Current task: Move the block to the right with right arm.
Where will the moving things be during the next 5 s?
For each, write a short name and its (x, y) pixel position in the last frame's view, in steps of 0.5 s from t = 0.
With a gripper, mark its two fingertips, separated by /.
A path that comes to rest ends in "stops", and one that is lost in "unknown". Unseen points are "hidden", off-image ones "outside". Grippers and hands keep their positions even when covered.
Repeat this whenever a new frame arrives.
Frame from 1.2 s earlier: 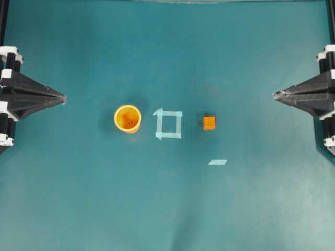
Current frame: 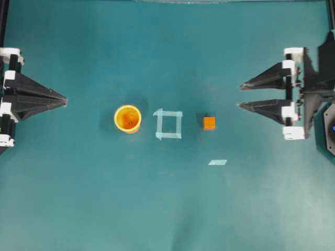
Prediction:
orange block: (209, 123) (209, 123) (209, 123) (209, 123) (210, 121) (218, 116) (241, 113) (276, 113) (305, 116) (320, 117) (328, 117)
robot's right gripper: (242, 113)/(243, 79) (214, 122)/(216, 91) (210, 136)/(210, 106) (206, 139)/(207, 110) (205, 135)/(206, 112) (212, 128)/(212, 104) (237, 126)/(237, 100) (276, 125)/(276, 99) (303, 128)/(303, 102) (317, 129)/(317, 103) (326, 128)/(325, 102)

